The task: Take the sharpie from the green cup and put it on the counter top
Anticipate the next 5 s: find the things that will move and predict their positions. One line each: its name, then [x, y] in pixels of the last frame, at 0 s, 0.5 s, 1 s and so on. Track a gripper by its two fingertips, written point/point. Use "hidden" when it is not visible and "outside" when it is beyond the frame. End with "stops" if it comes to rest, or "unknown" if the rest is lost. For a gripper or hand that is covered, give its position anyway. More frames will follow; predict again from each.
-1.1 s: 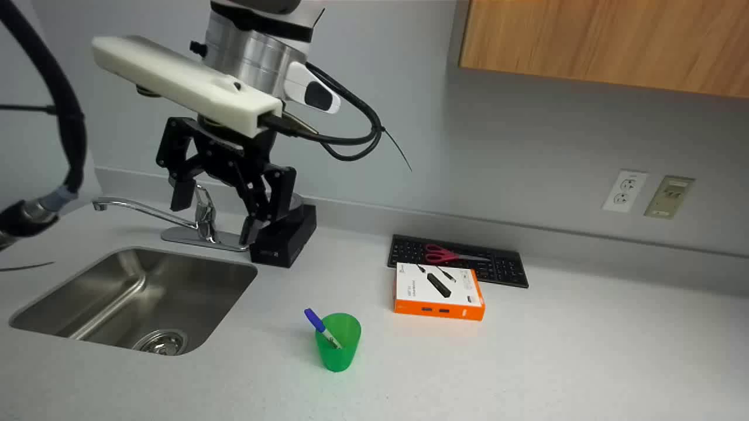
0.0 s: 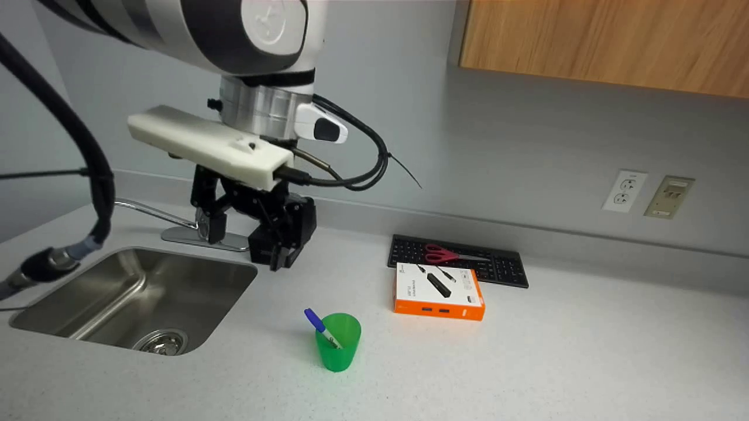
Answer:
sharpie with blue cap: [326, 332] [326, 332] [326, 332] [326, 332] [326, 333] [326, 333] [326, 322] [328, 310] [314, 274] [271, 262] [262, 287]
green plastic cup: [338, 341] [338, 341] [338, 341] [338, 341] [338, 341] [338, 341] [341, 329] [344, 326] stops
gripper: [277, 265]/[220, 241] [299, 290]/[251, 265] [301, 289]/[254, 264] [314, 302]/[270, 282] [325, 328]/[285, 310] [322, 336]/[297, 322] [320, 324]/[315, 320] [326, 318]/[321, 315] [320, 277]/[313, 273] [265, 261]/[258, 258] [252, 292]/[245, 289]

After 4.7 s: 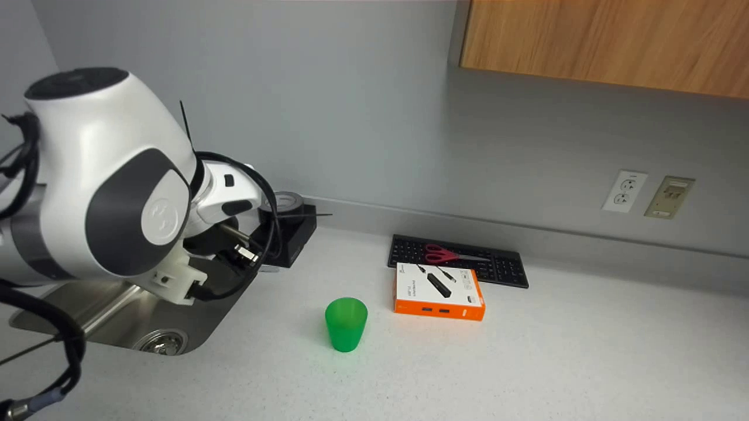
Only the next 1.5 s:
sharpie with blue cap: [248, 265] [273, 305] [290, 334] [290, 334]
gripper: [248, 273]/[241, 270] [269, 305]/[262, 303] [291, 328]/[264, 319] [296, 326]/[260, 313]

